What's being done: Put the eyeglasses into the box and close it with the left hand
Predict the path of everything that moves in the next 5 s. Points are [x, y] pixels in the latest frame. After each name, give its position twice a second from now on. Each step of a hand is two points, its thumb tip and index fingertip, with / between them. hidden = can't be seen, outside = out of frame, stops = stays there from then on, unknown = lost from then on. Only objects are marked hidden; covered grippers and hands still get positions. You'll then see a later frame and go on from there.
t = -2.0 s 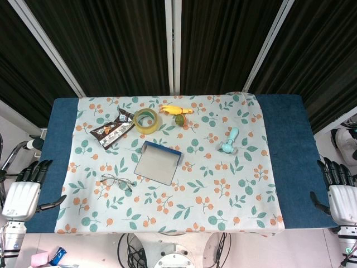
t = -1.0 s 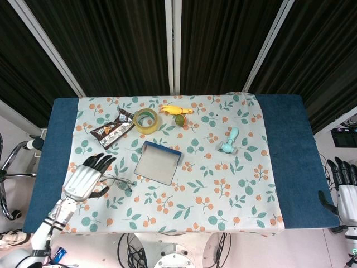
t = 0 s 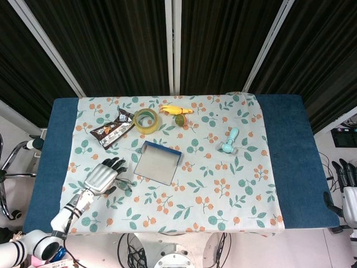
thin-framed eyeglasses: [117, 182] [117, 182] [117, 182] [117, 182] [117, 182] [120, 178] [138, 170] [152, 170] [155, 165] [157, 161] [159, 159]
left robot hand: [116, 187]/[126, 170] [115, 185]/[122, 173] [116, 183]/[119, 175] [117, 181]/[118, 177] [118, 179]/[119, 176] [120, 176]/[122, 173] [138, 168]/[141, 164] [153, 166]/[156, 162] [156, 160]/[158, 156] [158, 157]/[161, 153] [160, 155]/[164, 150]
right robot hand: [325, 192]/[332, 161] [324, 192]/[329, 162] [321, 193]/[326, 162] [321, 193]/[325, 163] [320, 193]/[324, 163] [321, 194]/[325, 163] [325, 193]/[331, 163] [330, 194]/[337, 164] stops
human hand: outside outside outside [19, 151]/[23, 149] [19, 170]/[23, 165] outside [6, 176]/[12, 170] [3, 161]/[7, 161] [5, 184]/[10, 181] [11, 172]/[15, 168] [8, 166]/[12, 163]

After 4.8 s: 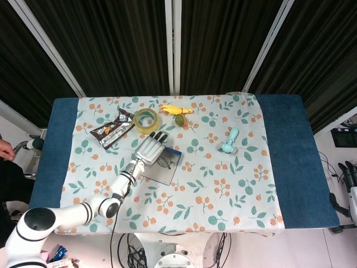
thin-framed eyeglasses: [158, 159] [160, 159] [161, 159] [161, 159] [161, 159] [161, 159] [162, 158] [163, 156] [164, 153] [167, 149] [169, 147]
blue glasses box with grey lining: [158, 162] [158, 162] [158, 162] [158, 162] [158, 162] [158, 162] [158, 162] [159, 160] [161, 157] [164, 152] [166, 148]
left robot hand: [159, 155]/[162, 151] [161, 155]/[167, 147] [160, 155]/[172, 138] [145, 174]/[159, 146] [141, 183]/[156, 155] [143, 185]/[158, 159] [148, 180]/[162, 159] [151, 176]/[163, 157] [153, 173]/[163, 155] [155, 167]/[161, 155] [159, 161]/[164, 152]
right robot hand: [331, 193]/[339, 163] [331, 192]/[339, 162] [330, 193]/[337, 162] [330, 192]/[337, 162] [330, 192]/[338, 162] [330, 192]/[338, 162] [332, 192]/[339, 162] [333, 193]/[340, 163] [334, 193]/[342, 163] [336, 193]/[345, 163] [338, 192]/[348, 162]
human hand: [11, 159]/[14, 156] [4, 177]/[9, 172] outside outside outside outside outside outside [2, 134]/[6, 137] [9, 134]/[15, 136] outside

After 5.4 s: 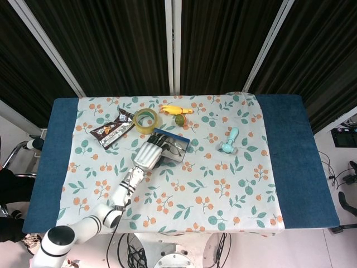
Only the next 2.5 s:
thin-framed eyeglasses: [170, 146] [169, 147] [157, 156] [137, 168] hidden hidden
blue glasses box with grey lining: [168, 145] [167, 146] [155, 155] [137, 166] [135, 169] [139, 170]
left robot hand: [164, 157]/[169, 148] [165, 156]/[168, 150] [148, 162]/[150, 157] [130, 173]/[133, 167] [130, 175]/[136, 165] [136, 174]/[145, 161]
right robot hand: [340, 192]/[350, 161] [341, 193]/[351, 162] [336, 193]/[346, 162] [329, 193]/[336, 163] [329, 194]/[336, 164] [331, 195]/[338, 165]
human hand: outside [2, 166]/[6, 161] [1, 151]/[3, 148] outside outside [0, 150]/[2, 145]

